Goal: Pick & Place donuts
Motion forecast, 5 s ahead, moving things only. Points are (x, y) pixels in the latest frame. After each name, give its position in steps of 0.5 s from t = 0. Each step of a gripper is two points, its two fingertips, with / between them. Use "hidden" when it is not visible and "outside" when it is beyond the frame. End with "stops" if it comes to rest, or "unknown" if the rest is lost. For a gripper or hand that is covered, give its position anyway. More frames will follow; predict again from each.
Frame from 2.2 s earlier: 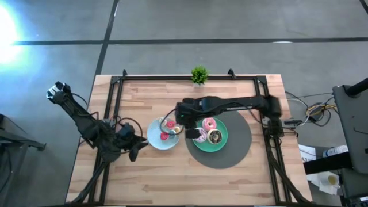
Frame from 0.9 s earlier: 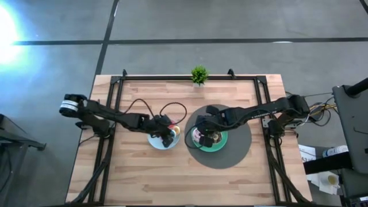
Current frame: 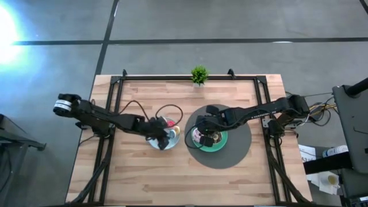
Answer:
light blue plate: (163, 133) (163, 134) (161, 135) (154, 136) (152, 135) (152, 134) (151, 131) (149, 130) (148, 130) (149, 130) (152, 130)
small magenta donut: (162, 137) (160, 138) (157, 139) (149, 140) (147, 138) (146, 136) (145, 133) (144, 131) (143, 131) (143, 130) (147, 132)
small pink donut: (170, 124) (170, 124) (169, 126) (163, 129) (162, 129) (161, 127) (160, 125) stops
small cream donut: (163, 122) (163, 122) (162, 123) (157, 124) (155, 124) (155, 123) (154, 120) stops
small blue donut: (172, 134) (171, 135) (167, 137) (160, 140) (158, 140) (156, 139) (155, 136) (154, 135) (154, 135) (154, 135) (158, 135)
small yellow donut: (176, 130) (176, 131) (173, 134) (166, 136) (164, 136) (163, 135) (161, 133) (160, 132) (160, 133) (161, 133) (164, 131)
robot's left gripper: (168, 134)/(170, 138) (172, 126)/(175, 129) (170, 133)/(172, 136) (163, 134)/(165, 137) (155, 135)/(157, 138) (148, 142)/(149, 145) (144, 139)/(146, 142) (154, 141)/(156, 144) (140, 134)/(142, 136) (138, 129)/(140, 130) (136, 126)/(138, 127)
robot's right gripper: (200, 128)/(201, 125) (201, 129)/(202, 126) (201, 129)/(202, 126) (201, 129)/(202, 126) (202, 129)/(203, 125) (203, 128)/(204, 125) (201, 129)/(202, 125) (181, 121)/(183, 119) (168, 124)/(171, 121) (164, 127)/(167, 124) (166, 128)/(169, 126)

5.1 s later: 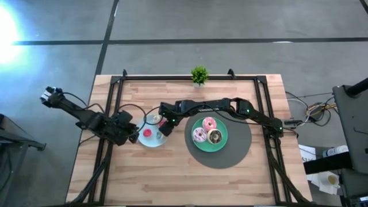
light blue plate: (153, 131) (159, 138) (159, 139) (159, 138) (160, 138) (160, 140) stops
small magenta donut: (147, 133) (155, 142) (154, 144) (151, 142) (151, 141) (150, 143) stops
small pink donut: (162, 123) (164, 128) (164, 129) (164, 128) (165, 128) (164, 129) stops
small cream donut: (156, 119) (156, 128) (156, 129) (155, 128) (156, 128) (155, 130) stops
small blue donut: (159, 135) (167, 137) (167, 138) (167, 137) (168, 137) (168, 138) stops
small yellow donut: (164, 131) (171, 133) (171, 133) (171, 132) (173, 132) (172, 133) stops
robot's left gripper: (137, 126)/(138, 128) (154, 142)/(155, 144) (159, 147)/(161, 149) (153, 141)/(155, 143) (161, 138)/(163, 141) (162, 139)/(163, 141) (157, 140)/(159, 142) (144, 136)/(145, 138) (139, 137)/(141, 138) (141, 135)/(145, 137) (143, 135)/(146, 136)
robot's right gripper: (167, 127)/(169, 126) (169, 126)/(169, 126) (169, 126)/(169, 126) (169, 126)/(169, 126) (169, 126)/(169, 126) (168, 129)/(168, 128) (166, 128)/(167, 126) (165, 125)/(166, 120) (172, 127)/(173, 120) (174, 128)/(176, 121) (175, 132)/(178, 125)

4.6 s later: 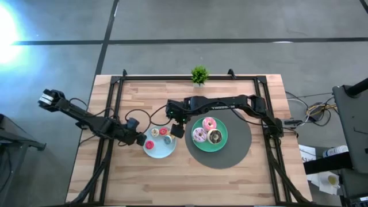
robot's right gripper: (174, 129)/(176, 121) (175, 133)/(178, 126) (174, 138)/(174, 133) (171, 144)/(171, 144) (172, 147)/(172, 147) (172, 148)/(172, 148) (171, 149)/(171, 149) (170, 149)/(170, 144) (170, 147)/(170, 141) (170, 146)/(168, 141) (170, 153)/(167, 149)

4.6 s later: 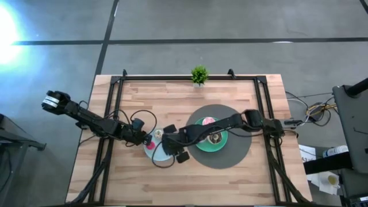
small blue donut: (168, 144) (168, 144) (168, 144) (168, 144) (167, 144) (166, 146) (165, 148) (164, 151) stops
robot's right gripper: (170, 148)/(168, 143) (169, 151)/(166, 147) (172, 150)/(169, 146) (171, 150)/(168, 145) (171, 148)/(168, 145) (170, 146)/(169, 145) (162, 151)/(162, 151) (162, 154)/(162, 153) (164, 156)/(162, 151) (174, 146)/(172, 139) (176, 147)/(174, 140)

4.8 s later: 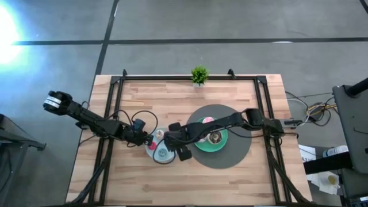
small yellow donut: (174, 140) (174, 141) (173, 142) (173, 144) (171, 146) stops
robot's left gripper: (150, 136)/(150, 136) (150, 136)/(150, 136) (150, 136)/(150, 136) (150, 136)/(150, 136) (150, 136)/(150, 136) (151, 136)/(152, 136) (145, 134)/(149, 136) (155, 126)/(156, 131) (153, 130)/(151, 135) (143, 118)/(142, 123) (146, 130)/(144, 135)
robot's right gripper: (175, 148)/(173, 141) (176, 146)/(174, 141) (173, 142)/(173, 141) (169, 147)/(169, 147) (169, 149)/(168, 148) (169, 152)/(168, 145) (172, 142)/(171, 133) (203, 123)/(205, 115) (223, 127)/(222, 120) (234, 122)/(233, 116) (226, 130)/(224, 124)

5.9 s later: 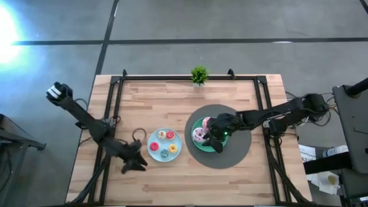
small magenta donut: (154, 147) (154, 147) (154, 142) stops
robot's left gripper: (146, 166)/(145, 170) (160, 174)/(160, 179) (164, 160)/(166, 165) (168, 160)/(170, 165) (167, 129)/(167, 134) (155, 123)/(154, 128) (149, 122)/(146, 127) (148, 123)/(145, 128) (146, 119)/(145, 126) stops
robot's right gripper: (202, 145)/(203, 139) (205, 144)/(205, 138) (205, 145)/(205, 138) (209, 148)/(208, 141) (226, 139)/(225, 133) stops

